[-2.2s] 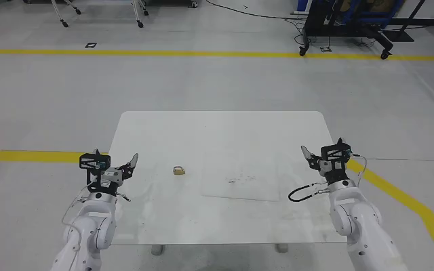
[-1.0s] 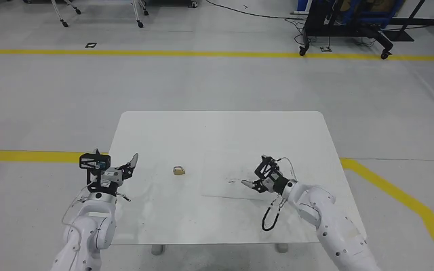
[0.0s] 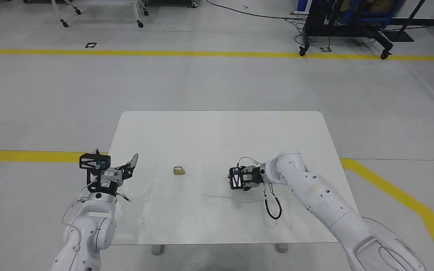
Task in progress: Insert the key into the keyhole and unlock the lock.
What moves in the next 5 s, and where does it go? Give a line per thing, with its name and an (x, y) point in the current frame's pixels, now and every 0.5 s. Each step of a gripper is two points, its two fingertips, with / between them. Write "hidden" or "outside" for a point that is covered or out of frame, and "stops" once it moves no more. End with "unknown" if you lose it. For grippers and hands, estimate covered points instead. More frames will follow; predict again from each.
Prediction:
small silver key: hidden hidden hidden (249, 159) (252, 153) (244, 152) (230, 154) (224, 155) (221, 155) stops
robot's left gripper: (99, 151)/(142, 156) (99, 151)/(142, 156) (99, 151)/(142, 156) (100, 151)/(144, 156) (156, 139)/(186, 156) (184, 147)/(195, 161) (208, 154)/(208, 160) (214, 156)/(217, 159) (218, 157)/(220, 159) (218, 157)/(218, 157) (216, 154)/(217, 155)
robot's right gripper: (231, 187)/(230, 178) (227, 180)/(227, 180) (245, 161)/(245, 161) (247, 161)/(247, 161) (257, 146)/(257, 146) (250, 150)/(250, 149) (233, 148)/(233, 148) (224, 150)/(224, 150) (222, 150)/(222, 150) stops

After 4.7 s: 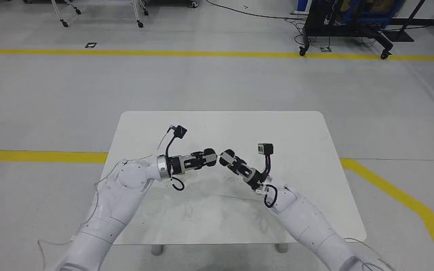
small silver key: (220, 156) (220, 156) (219, 155) (215, 151) (211, 151) (215, 162) (220, 172) (220, 172) (221, 172) (222, 174) (230, 171)
robot's left gripper: (218, 156)/(218, 156) (214, 154)/(217, 156) (217, 156)/(217, 156) (216, 154)/(216, 154) (207, 149)/(207, 149) (213, 166)/(214, 167) (218, 172)/(218, 172) (218, 171)/(218, 171) (218, 171)/(218, 171) (219, 172)/(219, 173) (211, 165)/(217, 174)
robot's right gripper: (222, 153)/(222, 153) (221, 153)/(221, 153) (219, 154)/(219, 154) (221, 154)/(218, 153) (228, 157)/(220, 156) (231, 173)/(236, 162) (230, 177)/(230, 169) (223, 172)/(222, 170) (221, 173)/(221, 172) (222, 173)/(222, 173) (234, 171)/(234, 171)

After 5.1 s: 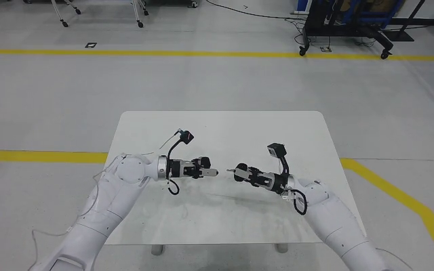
small silver key: (232, 171) (232, 171) (232, 171) (232, 171) (232, 171) (232, 171) (232, 171) (232, 171) (233, 166) (235, 153) (234, 141)
brass padlock: hidden (179, 171) (179, 171) (179, 171) (179, 171) (179, 171) (181, 171) (191, 169) (208, 164) (219, 156) (222, 149)
robot's left gripper: (210, 165)/(216, 174) (171, 138)/(186, 157) (169, 137)/(185, 156) (171, 146)/(184, 177) (176, 158)/(181, 183) (179, 168)/(180, 175) (183, 171)/(183, 171) (193, 168)/(193, 169) (207, 165)/(207, 165) (217, 157)/(217, 157) (216, 145)/(216, 145)
robot's right gripper: (234, 171)/(234, 171) (234, 171)/(234, 171) (234, 171)/(234, 171) (234, 171)/(234, 171) (234, 171)/(234, 171) (234, 171)/(234, 171) (234, 171)/(234, 171) (234, 171)/(234, 171) (234, 168)/(234, 168) (237, 160)/(237, 160) (238, 132)/(238, 132)

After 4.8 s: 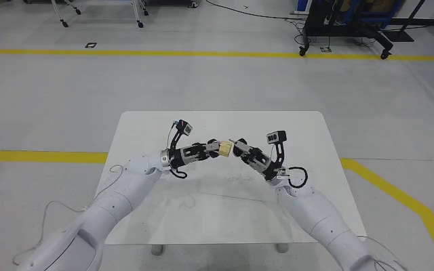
small silver key: (234, 142) (234, 141) (233, 140) (233, 141) (234, 150) (233, 158) (237, 163) (242, 164) (235, 166) stops
brass padlock: (224, 148) (220, 150) (217, 152) (215, 153) (219, 151) (221, 150) (223, 153) (225, 160) (227, 160) stops
robot's left gripper: (220, 146)/(220, 145) (221, 149)/(221, 149) (220, 151)/(220, 151) (220, 146)/(220, 146) (219, 142)/(219, 142) (226, 143)/(226, 143) (228, 152)/(229, 151) (230, 157)/(230, 156) stops
robot's right gripper: (236, 142)/(235, 142) (239, 129)/(238, 129) (227, 142)/(226, 142) (235, 140)/(235, 140) (235, 145)/(235, 145) (234, 163)/(234, 163) (233, 165)/(233, 165) (242, 168)/(242, 168) (236, 165)/(236, 164) stops

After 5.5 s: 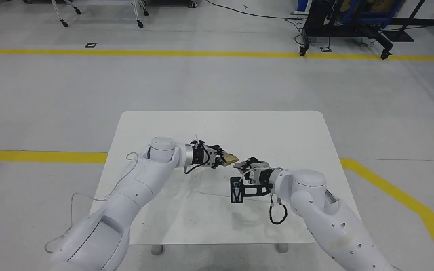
small silver key: (236, 164) (235, 164) (235, 163) (237, 161) (238, 160) (239, 160) (238, 160) (235, 159) (238, 157) (246, 157) (247, 159)
brass padlock: (231, 159) (230, 158) (229, 158) (230, 156) (231, 155) (232, 155) (231, 156) (230, 154) (226, 146) (222, 146) (221, 153)
robot's left gripper: (233, 156)/(233, 156) (233, 157)/(233, 157) (233, 157)/(233, 157) (233, 154)/(233, 154) (233, 154)/(233, 154) (233, 154)/(233, 153) (233, 154)/(233, 154) (233, 154)/(233, 154) (226, 140)/(226, 140) (228, 144)/(228, 144) (227, 144)/(227, 144)
robot's right gripper: (237, 166)/(237, 165) (237, 164)/(237, 164) (237, 162)/(237, 162) (241, 159)/(241, 159) (243, 158)/(243, 157) (244, 158)/(244, 158) (245, 159)/(245, 158) (237, 160)/(237, 160) (241, 158)/(241, 158) (250, 160)/(250, 159) (251, 159)/(251, 159)

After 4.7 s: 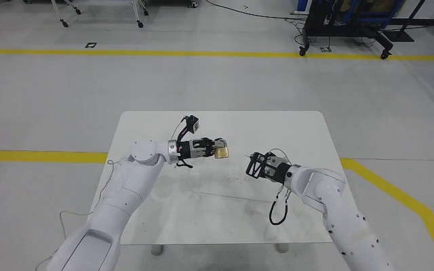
small silver key: (250, 157) (246, 161) (242, 164) (238, 166) (235, 164) (233, 163) hidden hidden (227, 165) (228, 168) (229, 170)
brass padlock: (221, 150) (221, 155) (220, 159) (220, 162) (221, 162) (222, 162) (222, 162) (214, 151) (205, 147) (211, 159) (214, 169)
robot's left gripper: (227, 144)/(227, 144) (228, 154)/(228, 154) (226, 158)/(226, 158) (230, 161)/(230, 161) (229, 156)/(229, 156) (229, 157)/(229, 157) (229, 158)/(229, 158) (218, 144)/(218, 143) (211, 138)/(211, 138) (222, 158)/(222, 157) (223, 165)/(223, 164)
robot's right gripper: (251, 159)/(251, 159) (255, 160)/(255, 160) (249, 165)/(249, 165) (241, 166)/(241, 166) (240, 169)/(240, 169) (237, 167)/(238, 166) (237, 165)/(237, 165) (233, 165)/(234, 164) (225, 171)/(225, 170) (226, 175)/(226, 175) (229, 176)/(229, 176)

